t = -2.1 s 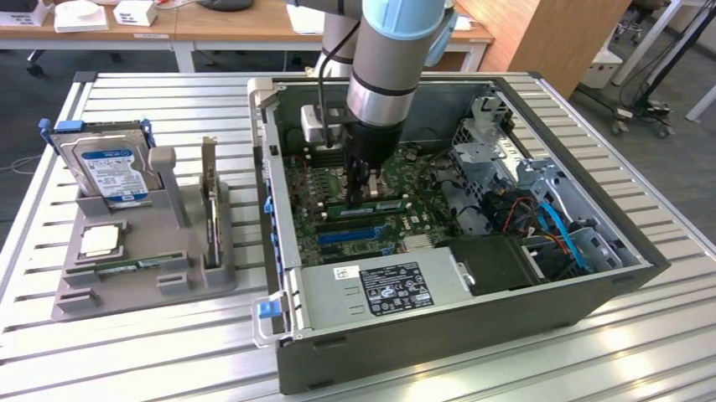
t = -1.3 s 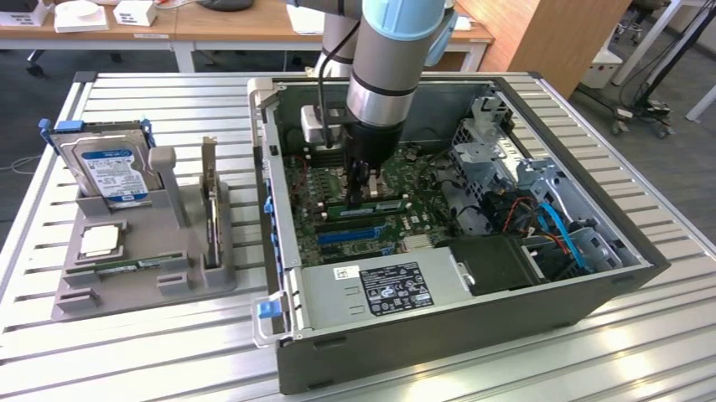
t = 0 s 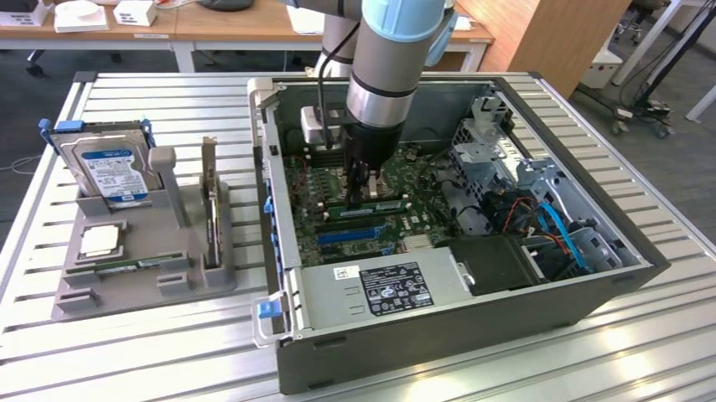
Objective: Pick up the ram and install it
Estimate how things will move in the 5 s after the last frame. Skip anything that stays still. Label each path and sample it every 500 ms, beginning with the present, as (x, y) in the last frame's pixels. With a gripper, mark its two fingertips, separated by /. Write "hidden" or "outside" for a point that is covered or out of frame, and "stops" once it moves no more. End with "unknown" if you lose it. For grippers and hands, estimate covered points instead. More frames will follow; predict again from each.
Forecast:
black robot gripper: (355, 207)/(355, 202) (355, 204)/(355, 199) (355, 200)/(355, 195) (356, 195)/(356, 191) (358, 195)/(358, 190) (360, 194)/(360, 189) (363, 193)/(363, 189) (370, 193)/(370, 188) (378, 192)/(378, 188) stops

